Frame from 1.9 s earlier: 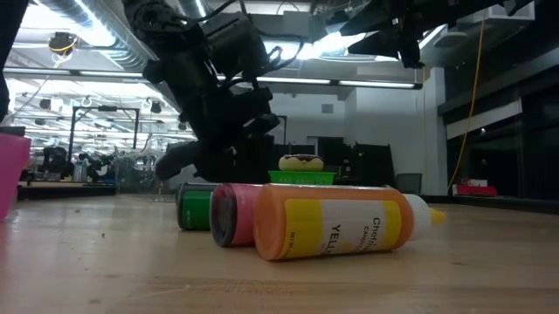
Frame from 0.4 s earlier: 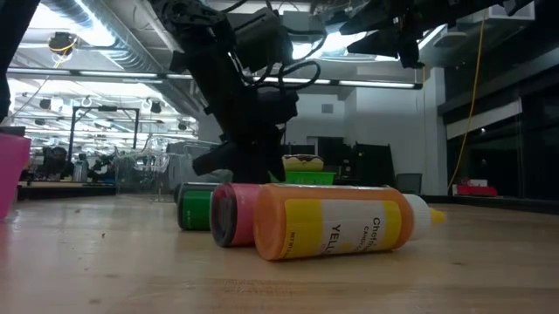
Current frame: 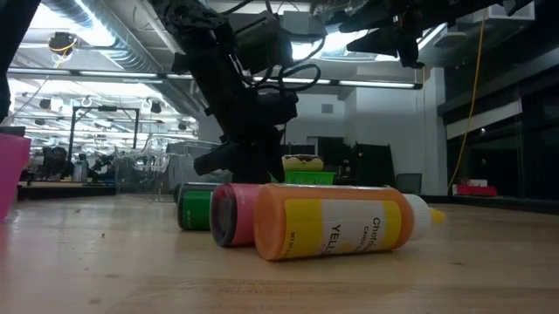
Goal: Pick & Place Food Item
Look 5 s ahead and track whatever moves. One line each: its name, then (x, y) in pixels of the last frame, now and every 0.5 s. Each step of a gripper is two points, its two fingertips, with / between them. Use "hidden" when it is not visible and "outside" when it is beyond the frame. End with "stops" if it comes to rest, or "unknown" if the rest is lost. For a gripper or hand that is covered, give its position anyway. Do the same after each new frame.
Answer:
green squeeze bottle: hidden hidden hidden (252, 188) (257, 133) (229, 77) (195, 91) (174, 117) (175, 121) (176, 127) (176, 134)
robot's left gripper: (281, 181)/(271, 192) (274, 186)/(265, 195) (274, 204)/(265, 212) (279, 199)/(272, 205) (295, 118)/(293, 118) (246, 39)/(247, 36) (202, 69)/(206, 67) (179, 96)/(184, 94) (186, 94)/(189, 93) (185, 95)/(186, 93) (174, 113)/(176, 113)

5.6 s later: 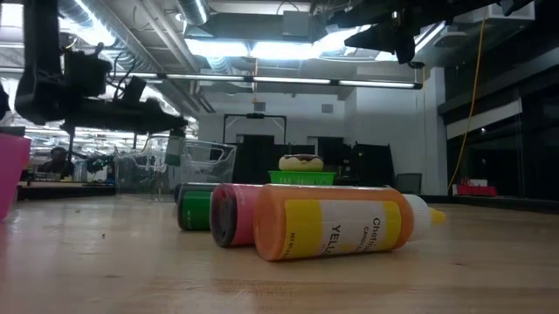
green squeeze bottle: (176, 144) (180, 155) (177, 161) (173, 169) (171, 172) stops
robot's left gripper: (184, 124)/(186, 123) (190, 132)/(193, 131) (188, 142)/(193, 142) (190, 142)/(193, 142) (192, 134)/(194, 133) (193, 91)/(192, 88) (205, 117)/(200, 117) (213, 128)/(202, 131) (272, 139)/(257, 145) (296, 164)/(270, 172) (316, 142)/(289, 148)

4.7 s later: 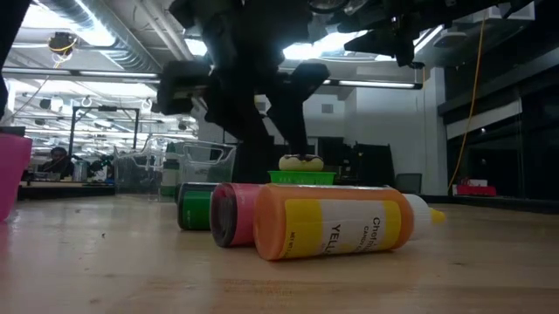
purple squeeze bottle: hidden hidden hidden hidden hidden hidden hidden (264, 187) (270, 149) (260, 110) (238, 86)
robot's left gripper: (301, 154)/(274, 162) (315, 162)/(288, 169) (319, 196)/(296, 204) (317, 208)/(296, 215) (314, 217)/(291, 225) (318, 209)/(294, 218) (319, 209)/(295, 217) (312, 223)/(295, 230) (328, 137)/(317, 139) (294, 84)/(287, 82) (259, 45)/(258, 43)

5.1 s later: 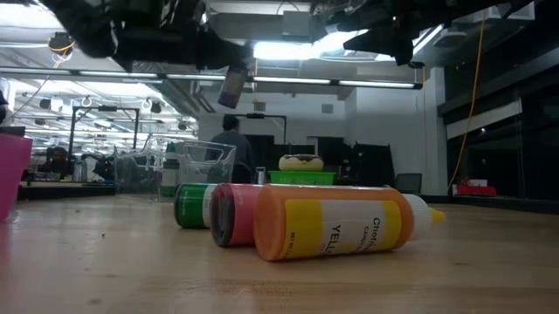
purple squeeze bottle: (234, 81) (220, 92) (221, 119) (215, 131) (205, 133) (194, 136) (181, 146) (175, 158) (173, 163) (171, 171) (170, 173)
robot's left gripper: (253, 53)/(253, 52) (234, 67)/(235, 66) (237, 100)/(239, 99) (235, 119)/(237, 118) (206, 115)/(209, 113) (207, 110)/(210, 108) (195, 123)/(198, 122) (191, 139)/(195, 138) stops

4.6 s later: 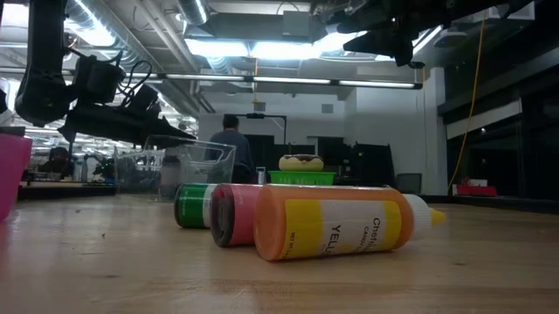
purple squeeze bottle: (170, 173) (169, 174) (169, 174) (169, 174) (169, 174) (169, 174) (169, 174) (168, 174) (166, 174) (165, 182) (164, 190)
clear plastic bin: (176, 169) (176, 169) (176, 169) (176, 169) (176, 169) (176, 169) (176, 169) (175, 169) (172, 169) (166, 168) (160, 168)
robot's left gripper: (194, 141)/(195, 141) (194, 141)/(195, 141) (190, 130)/(192, 129) (207, 76)/(206, 72) (239, 114)/(235, 113) (236, 116)/(234, 113) (220, 170)/(222, 173) (232, 177)/(237, 182) (227, 192)/(231, 198) (228, 199)/(232, 203) (256, 166)/(260, 170)

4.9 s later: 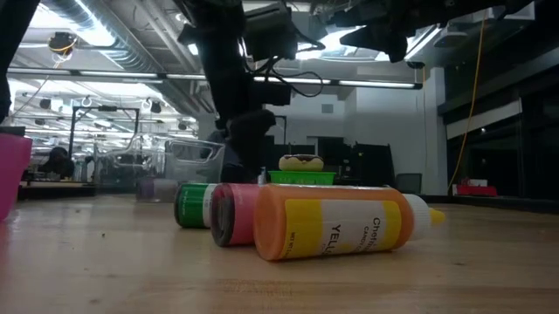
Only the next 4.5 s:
green squeeze bottle: (235, 205) (235, 205) (235, 205) (235, 205) (235, 205) (236, 205) (241, 174) (227, 90) (199, 33) (191, 79)
robot's left gripper: (253, 169)/(257, 173) (239, 167)/(242, 172) (231, 163)/(224, 164) (244, 139)/(230, 128) (244, 164)/(229, 155) (245, 213)/(232, 217) (259, 195)/(257, 198) (218, 95)/(216, 96) (192, 42)/(193, 41) (193, 98)/(194, 97)
robot's right gripper: (335, 20)/(339, 37) (335, 19)/(339, 37) (335, 17)/(338, 35) (335, 16)/(338, 35) (335, 14)/(337, 34) (336, 11)/(338, 32) stops

